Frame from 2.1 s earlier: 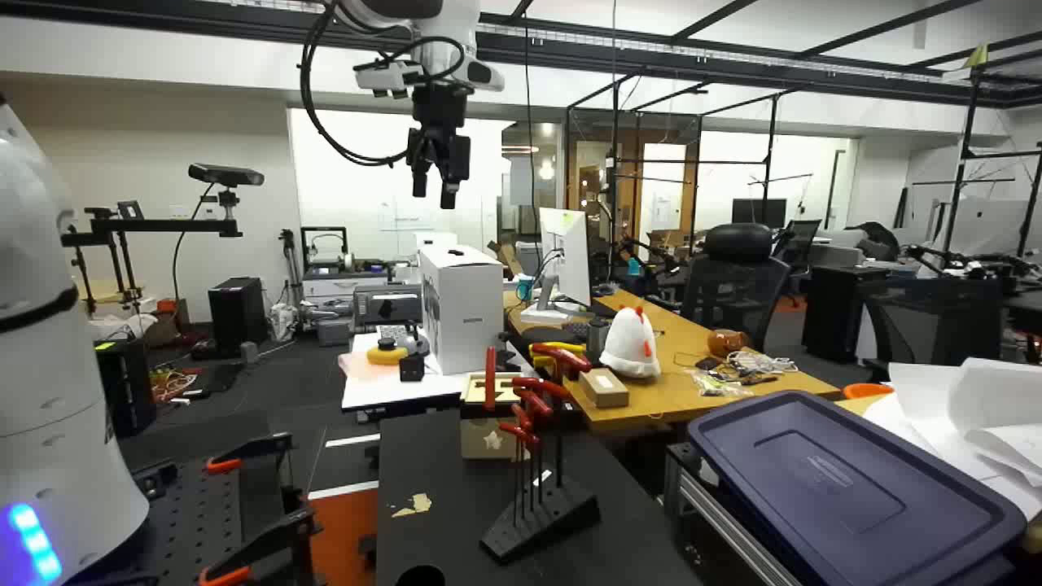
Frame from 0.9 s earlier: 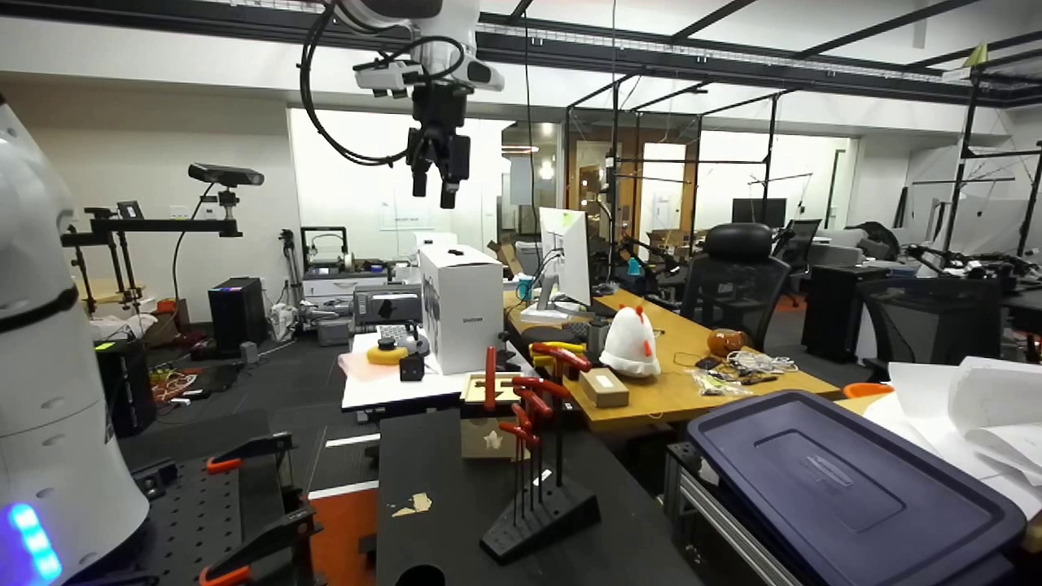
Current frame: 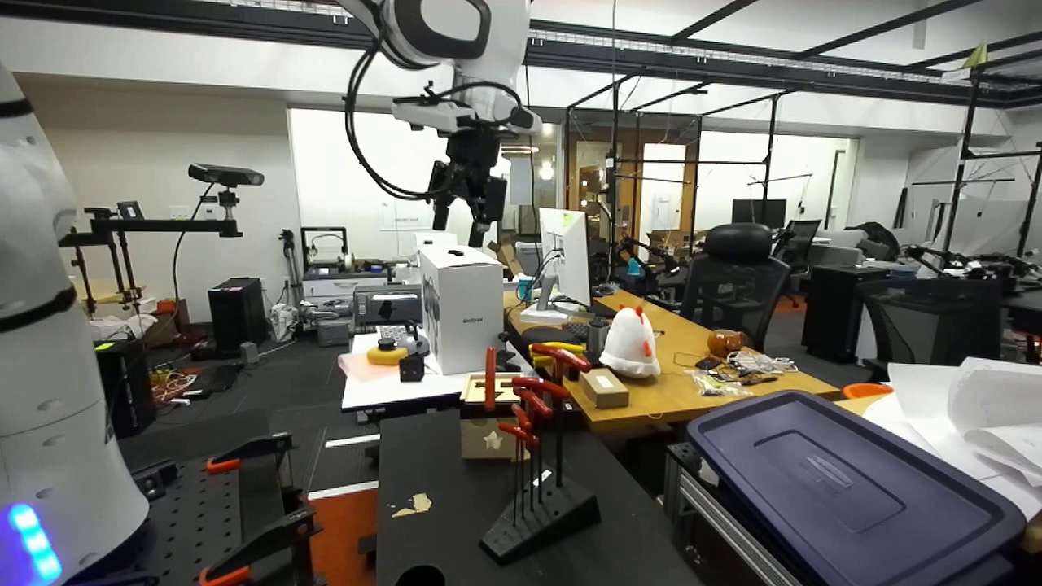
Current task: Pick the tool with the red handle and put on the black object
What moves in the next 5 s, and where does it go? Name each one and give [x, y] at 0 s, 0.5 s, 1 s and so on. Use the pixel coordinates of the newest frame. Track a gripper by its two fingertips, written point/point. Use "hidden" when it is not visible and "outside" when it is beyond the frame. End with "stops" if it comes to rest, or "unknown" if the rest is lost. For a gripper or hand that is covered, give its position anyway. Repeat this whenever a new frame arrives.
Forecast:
gripper: [476, 246]/[441, 231] [512, 299]/[469, 275] [519, 321]/[478, 295] [526, 328]/[486, 304] [539, 318]/[499, 297] [538, 348]/[500, 327] [538, 351]/[501, 331] [539, 352]/[502, 332] [545, 347]/[508, 330] [537, 329]/[500, 315] [512, 323]/[475, 312]

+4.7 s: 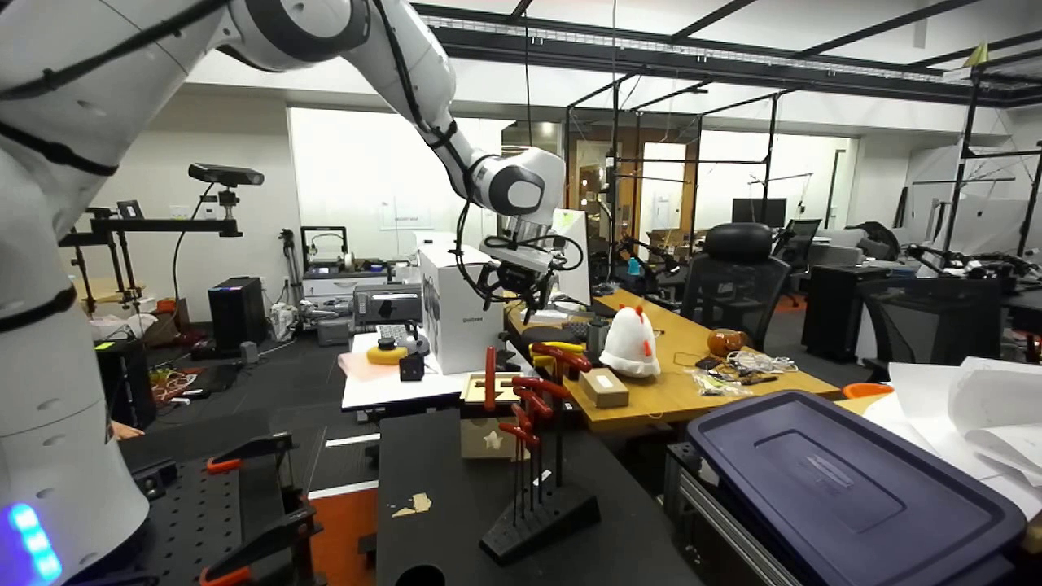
gripper: [526, 323]/[489, 311] [498, 328]/[460, 318] [486, 343]/[447, 335] [480, 359]/[441, 351] [487, 366]/[448, 360] [490, 373]/[453, 365] [495, 370]/[459, 362] [495, 370]/[459, 362] [495, 370]/[459, 363] [499, 376]/[462, 369] [510, 375]/[472, 369]

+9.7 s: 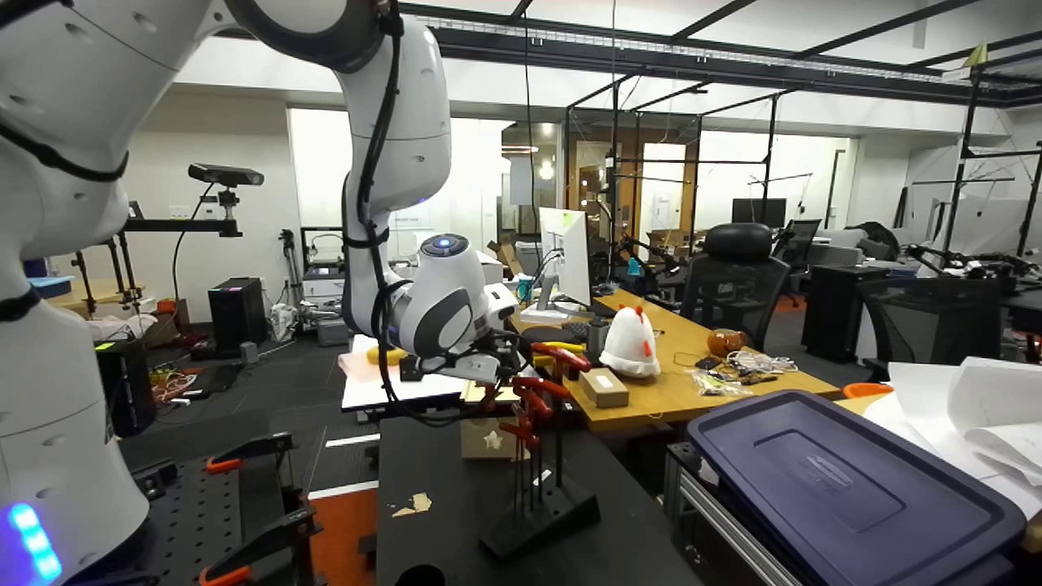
red T-handle hex key: [490, 389] [486, 389] [482, 389] [484, 383] [489, 368] [499, 352] [508, 338] [517, 324] [516, 308] [504, 306] [500, 316]
gripper: [507, 379]/[467, 374] [499, 381]/[475, 377] [493, 380]/[483, 379] [493, 377]/[483, 376] [498, 359]/[488, 359] [509, 337]/[498, 338] [518, 316]/[508, 317] [524, 302]/[513, 304] [526, 284]/[514, 286] [514, 273]/[503, 274] [508, 281]/[498, 281]

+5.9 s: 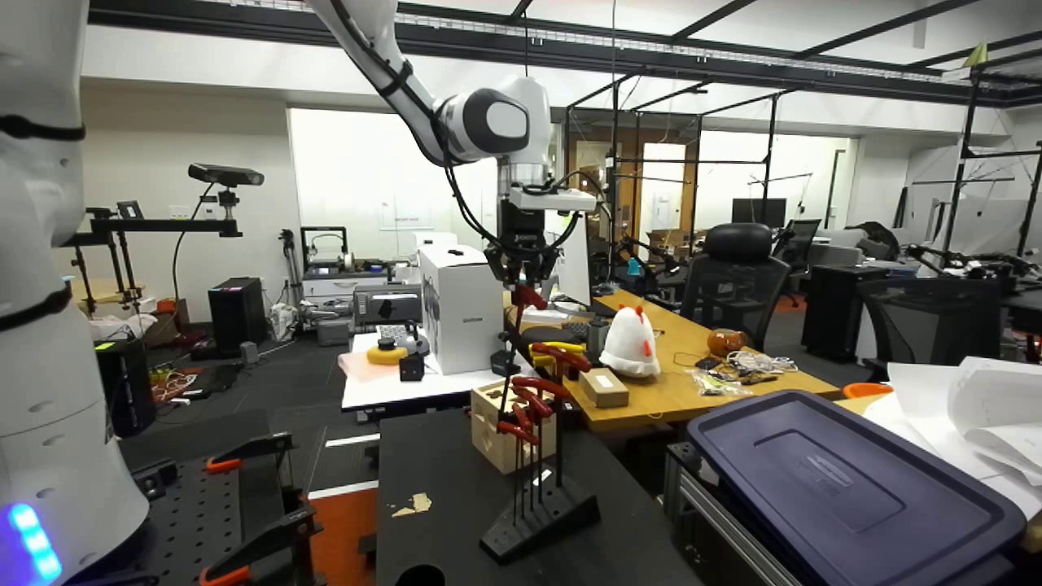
red T-handle hex key: [519, 339] [525, 354] [532, 369] [540, 379] [549, 389] [552, 394] [555, 398] [557, 402] [558, 402] [558, 400] [556, 393]
gripper: [529, 304]/[518, 305] [536, 318]/[526, 320] [536, 331]/[527, 334] [544, 343]/[535, 346] [548, 348]/[539, 351] [551, 358]/[542, 361] [560, 360]/[551, 364] [563, 359]/[555, 363] [565, 358]/[557, 362] [565, 358]/[557, 362] [563, 348]/[554, 353]

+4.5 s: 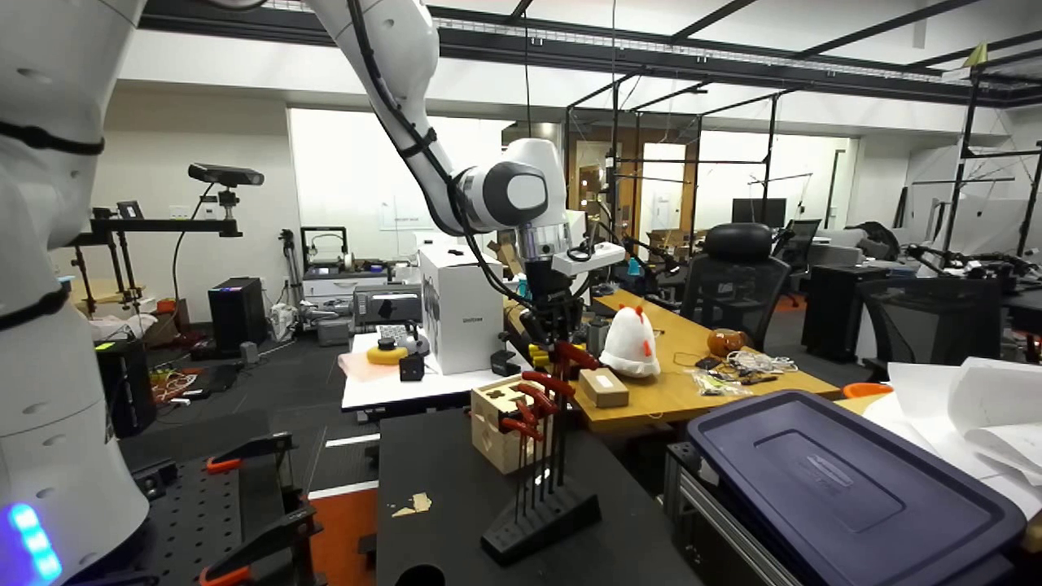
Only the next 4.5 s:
red T-handle hex key: [558, 400] [556, 393] [553, 387] [549, 380] [548, 384] [549, 389] [550, 391] [553, 395] [555, 399] [556, 404]
gripper: [565, 358]/[557, 362] [563, 349]/[555, 354] [552, 343]/[545, 347] [549, 338]/[542, 342] [551, 341]/[543, 345] [549, 347]/[541, 351] [550, 349]/[542, 353] [559, 351]/[552, 356] [563, 357]/[556, 362] [563, 361]/[556, 365]

